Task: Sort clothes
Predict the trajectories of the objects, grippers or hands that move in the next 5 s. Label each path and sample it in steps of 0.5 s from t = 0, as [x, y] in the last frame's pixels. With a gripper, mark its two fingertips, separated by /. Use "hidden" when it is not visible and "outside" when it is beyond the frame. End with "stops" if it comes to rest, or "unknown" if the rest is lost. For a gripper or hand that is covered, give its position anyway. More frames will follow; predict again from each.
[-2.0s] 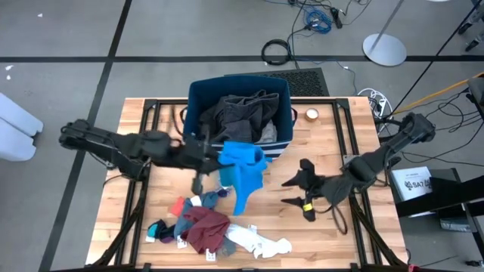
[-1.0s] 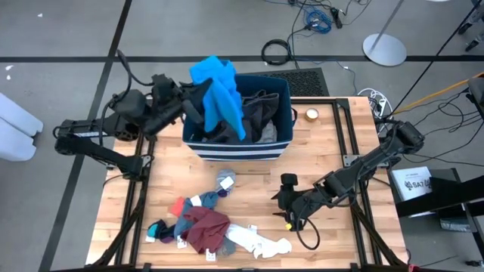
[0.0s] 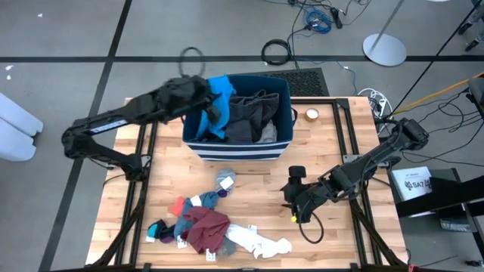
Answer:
bright blue garment: [216, 108] [216, 118] [216, 124] [217, 122] [219, 119] stops
maroon garment: [206, 229] [206, 229] [206, 229] [206, 229] [206, 229] [206, 229] [206, 229] [206, 230] [209, 230] [217, 226] [233, 216]
robot's left gripper: [220, 92]/[221, 93] [230, 116]/[230, 117] [228, 124]/[229, 125] [225, 113]/[229, 119] [217, 95]/[224, 104] [203, 166]/[205, 176] [198, 221]/[199, 232] [200, 221]/[201, 232] [202, 218]/[202, 224] [213, 214]/[213, 214] [237, 199]/[237, 200]
robot's right gripper: [282, 204]/[281, 191] [286, 201]/[284, 187] [289, 199]/[287, 186] [288, 199]/[287, 186] [289, 199]/[287, 186] [278, 207]/[277, 193] [274, 213]/[272, 200] [273, 212]/[271, 199] [273, 212]/[271, 200] [278, 214]/[276, 201] [286, 214]/[283, 200]

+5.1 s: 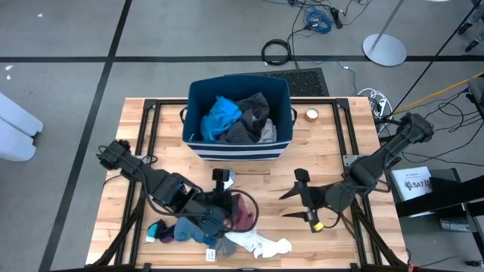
maroon garment: [236, 214] [259, 212] [257, 212] [264, 209] [271, 205] [278, 201] [277, 199] [278, 199] [272, 196] [266, 194] [261, 182]
robot's left gripper: [240, 199]/[240, 199] [258, 201]/[258, 201] [262, 202]/[262, 203] [254, 192]/[253, 198] [221, 174]/[222, 183] [243, 197]/[243, 206] [261, 187]/[261, 196] [266, 183]/[265, 198] [269, 182]/[267, 196] [273, 175]/[272, 188] [272, 185]/[272, 186]
robot's right gripper: [283, 214]/[280, 199] [260, 214]/[257, 198] [251, 212]/[248, 200] [254, 199]/[254, 199] [274, 193]/[274, 193] [276, 192]/[276, 192] [275, 191]/[275, 191] [273, 186]/[273, 186] [271, 183]/[271, 183] [263, 183]/[263, 183] [268, 187]/[268, 177]

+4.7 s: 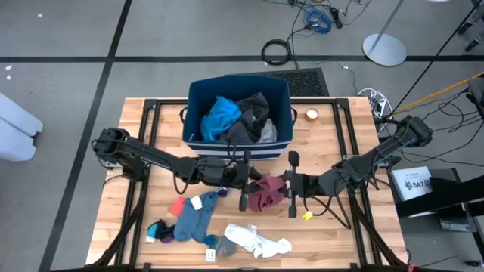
maroon garment: [265, 193] [258, 174] [243, 145] [218, 102] [219, 109] [219, 110] stops
robot's left gripper: [273, 181]/[273, 186] [270, 180]/[270, 181] [234, 114]/[234, 114] [219, 87]/[219, 87] [221, 111]/[222, 112] [225, 101]/[231, 108] [210, 93]/[216, 101] [207, 152]/[209, 160] [216, 203]/[215, 212] [234, 221]/[232, 231] [240, 225]/[237, 235]
robot's right gripper: [263, 184]/[263, 182] [282, 191]/[282, 178] [294, 202]/[293, 189] stops

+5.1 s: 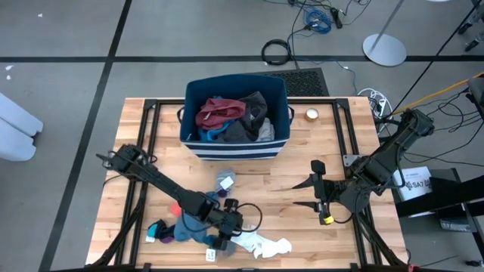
white socks: [257, 242] [262, 240] [262, 240] [267, 231] [252, 176] [241, 143] [235, 131] [229, 120] [228, 119] [224, 119] [224, 119]
robot's left gripper: [240, 225]/[237, 235] [243, 224]/[241, 232] [242, 226]/[242, 226] [251, 220]/[251, 221] [240, 171]/[240, 172] [209, 104]/[210, 105] [208, 86]/[208, 86] [207, 107]/[208, 108] [211, 101]/[215, 109] [201, 123]/[206, 135] [217, 158]/[220, 171]
robot's right gripper: [294, 202]/[293, 189] [284, 211]/[283, 199] [282, 224]/[282, 212] [276, 223]/[276, 212] [275, 221]/[275, 210] [272, 217]/[273, 206] [272, 217]/[273, 206] [272, 217]/[273, 206] [272, 217]/[273, 206] [261, 219]/[260, 209] [232, 244]/[228, 234]

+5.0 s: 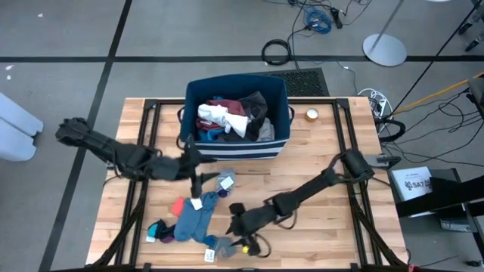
gray and teal socks: [219, 247] [219, 247] [217, 246] [223, 232] [234, 211] [236, 199] [236, 196] [232, 174] [228, 139] [223, 104] [226, 102]
robot's left gripper: [217, 160]/[220, 173] [211, 171]/[215, 184] [212, 170]/[215, 184] [212, 171]/[215, 184] [217, 186]/[216, 200] [239, 187]/[239, 201] [243, 188]/[242, 201] [242, 199]/[242, 200] [240, 181]/[240, 183] [223, 106]/[224, 108] [225, 95]/[226, 96]
robot's right gripper: [231, 245]/[227, 234] [221, 244]/[219, 234] [220, 244]/[219, 238] [219, 229]/[219, 229] [247, 200]/[247, 200] [247, 194]/[247, 194] [246, 194]/[246, 194] [245, 195]/[246, 192] [270, 205]/[272, 191] [281, 199]/[283, 188] [264, 206]/[265, 196]

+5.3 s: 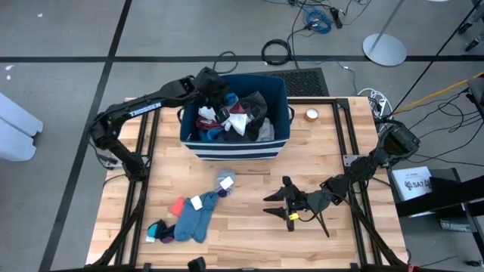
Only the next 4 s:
gray and teal socks: [228, 100] [228, 105] [228, 110] [232, 108] stops
slate blue socks: [194, 218] [194, 218] [194, 218] [194, 218] [194, 218] [194, 218] [197, 213] [200, 206] [204, 200]
robot's left gripper: [227, 102]/[227, 103] [230, 108]/[231, 111] [223, 110]/[226, 119] [217, 89]/[220, 100] [195, 132]/[195, 143] [194, 162]/[191, 172] [190, 175]/[185, 186] [192, 177]/[186, 188] [207, 186]/[202, 197]
robot's right gripper: [263, 209]/[264, 200] [263, 208]/[263, 199] [260, 201]/[261, 193] [256, 190]/[257, 182] [242, 192]/[244, 183] [216, 204]/[215, 195] [212, 207]/[211, 198] [211, 198]/[211, 197] [211, 188]/[211, 188]

